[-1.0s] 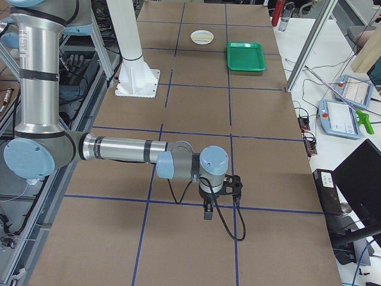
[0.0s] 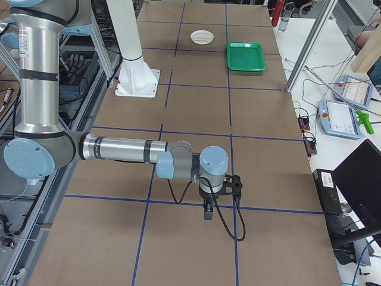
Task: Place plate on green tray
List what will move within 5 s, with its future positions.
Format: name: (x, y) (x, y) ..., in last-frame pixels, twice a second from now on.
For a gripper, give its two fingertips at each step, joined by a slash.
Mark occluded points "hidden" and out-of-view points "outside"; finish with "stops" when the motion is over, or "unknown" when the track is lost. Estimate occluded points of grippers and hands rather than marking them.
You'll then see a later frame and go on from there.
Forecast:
white plate with yellow utensil: (202, 38) (202, 38) (202, 38) (202, 38) (202, 38) (208, 41) (215, 45) (226, 51) (236, 57) (240, 57) (243, 57)
right gripper: outside outside (202, 33)/(202, 30) (202, 33)/(202, 31) (201, 33)/(201, 31) (205, 36)/(205, 34) (210, 40)/(210, 38) (221, 45)/(221, 44) (232, 51)/(232, 50) (236, 51)/(236, 49) (240, 50)/(240, 48)

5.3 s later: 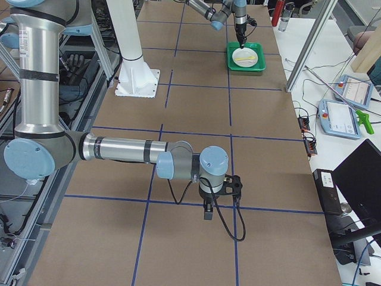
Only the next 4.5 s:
right gripper: (242, 49)/(242, 47) (241, 41)/(241, 39) (240, 36)/(240, 33) outside outside outside outside outside outside outside

